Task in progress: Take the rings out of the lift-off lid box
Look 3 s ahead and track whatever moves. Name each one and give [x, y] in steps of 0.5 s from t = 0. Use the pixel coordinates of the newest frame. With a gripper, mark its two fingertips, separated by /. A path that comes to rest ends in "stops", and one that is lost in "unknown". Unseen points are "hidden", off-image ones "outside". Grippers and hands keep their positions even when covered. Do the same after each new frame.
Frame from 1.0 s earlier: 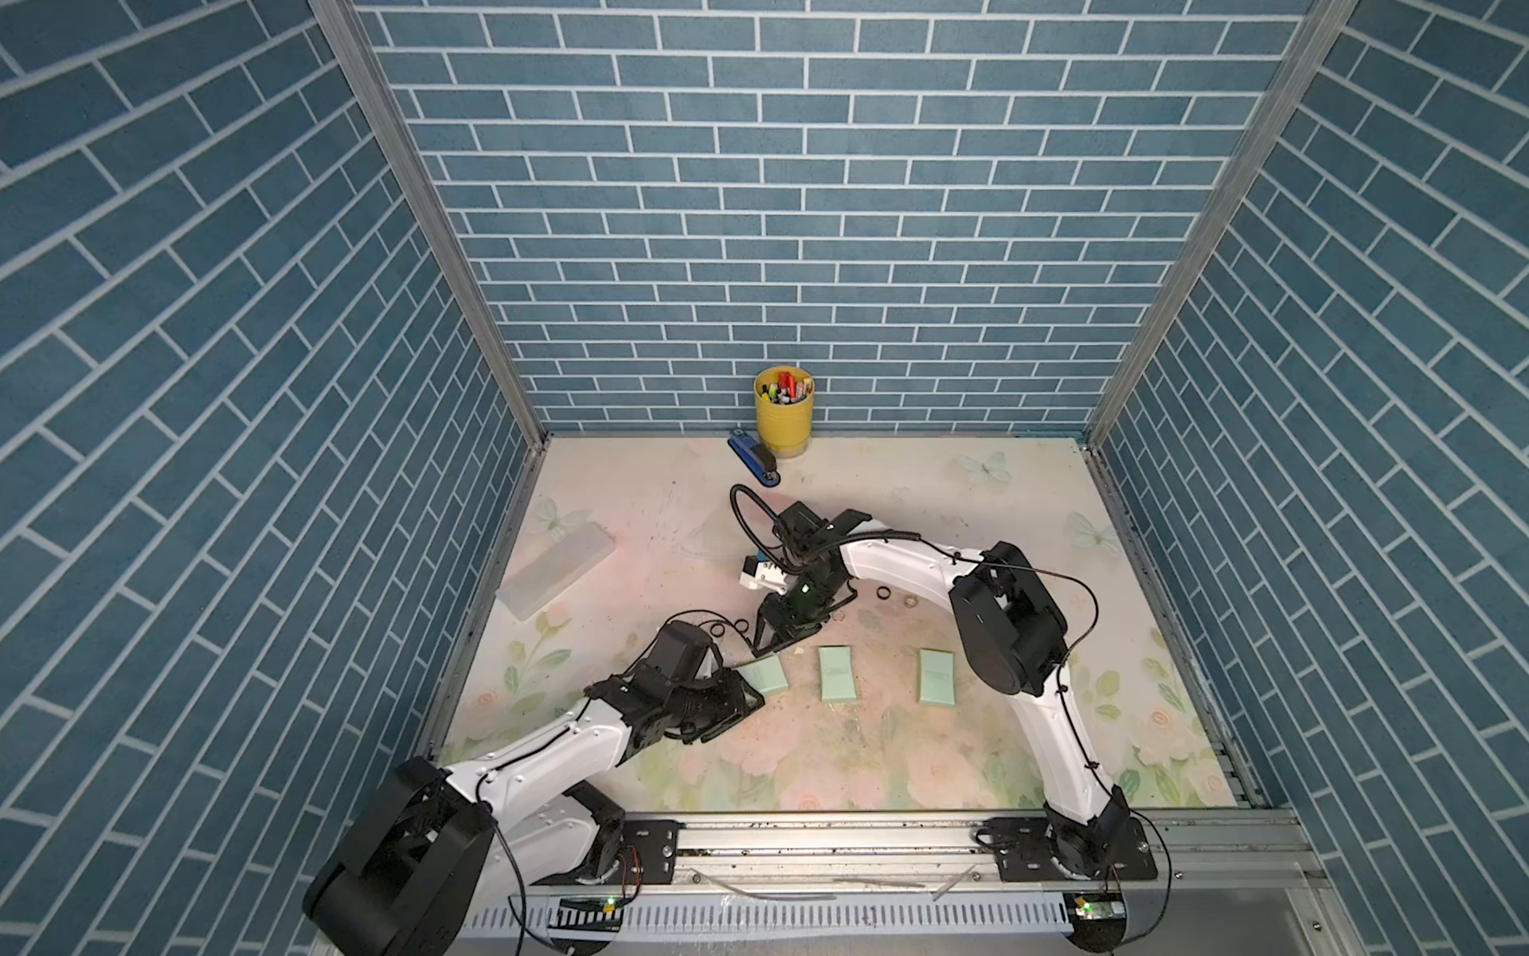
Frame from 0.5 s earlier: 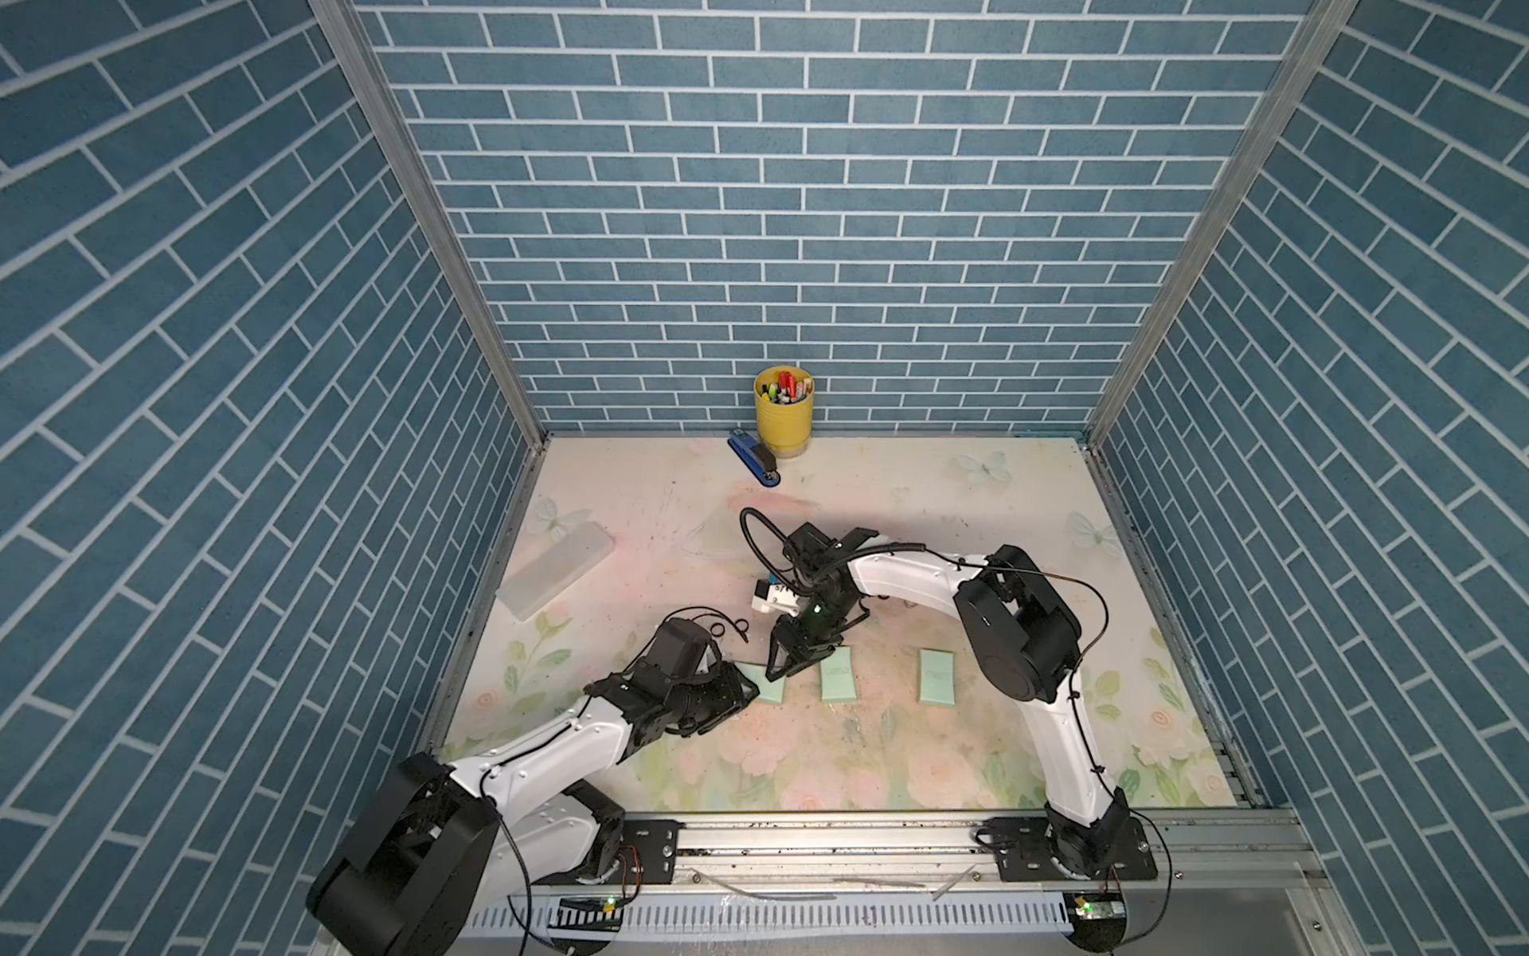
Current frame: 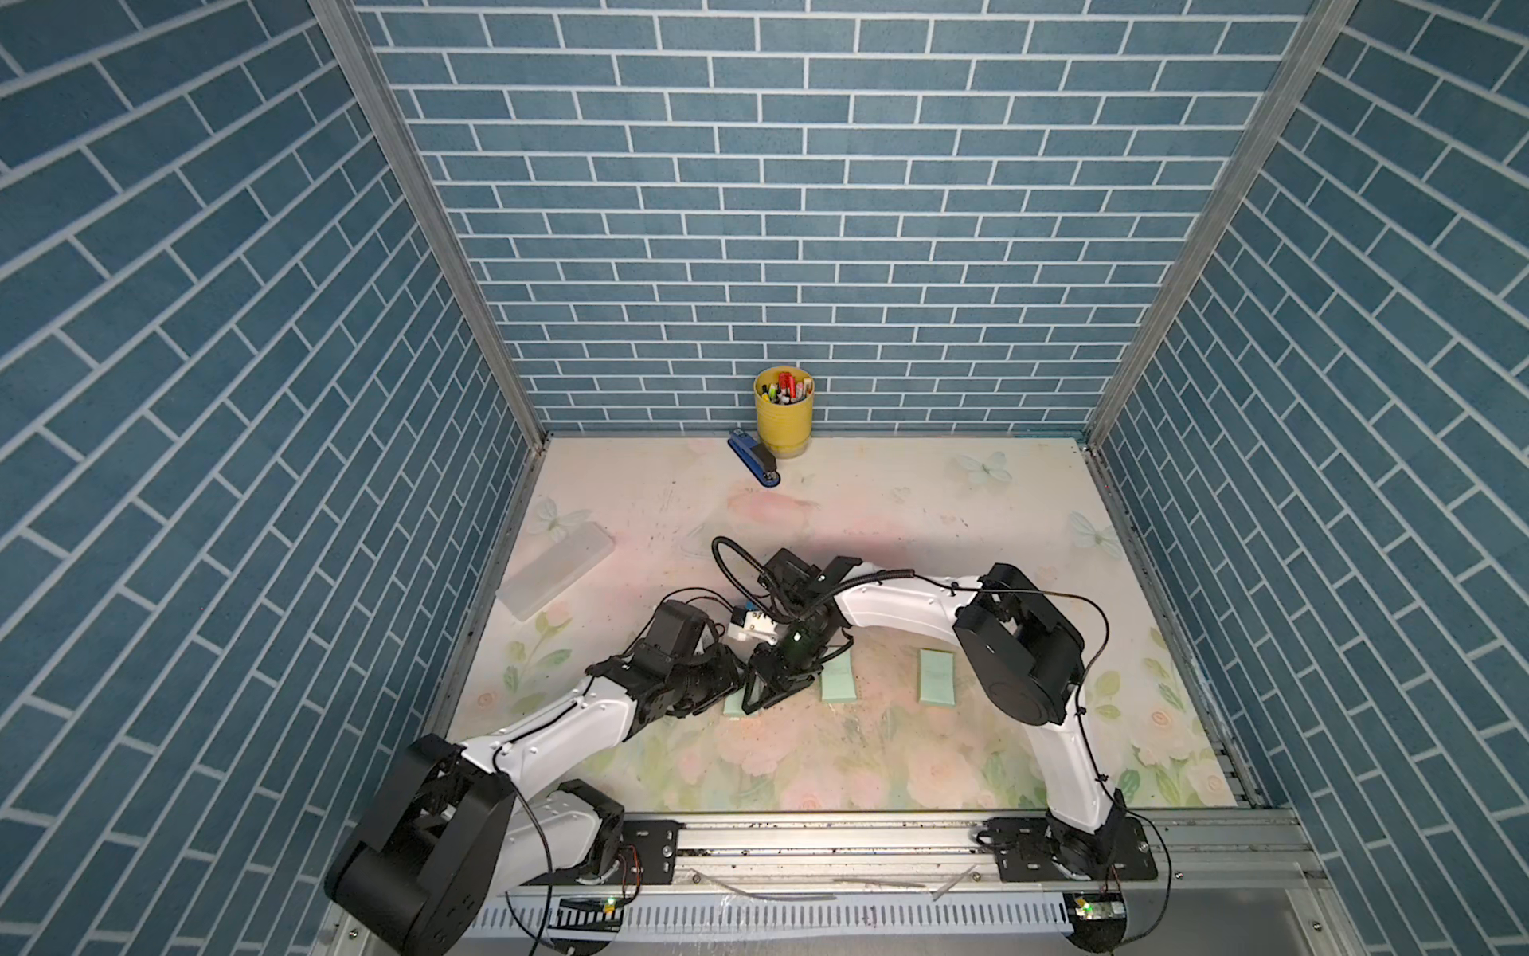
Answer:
robot's left gripper: [729, 685]/[749, 672] [725, 684]/[745, 674] [685, 599]/[743, 590] [611, 570]/[674, 571] [601, 578]/[659, 580] [596, 561]/[653, 562] [598, 560]/[655, 560]
robot's right gripper: [747, 709]/[763, 705] [767, 673]/[785, 669] [816, 606]/[855, 591] [951, 517]/[1010, 509] [1019, 573]/[1078, 581] stops

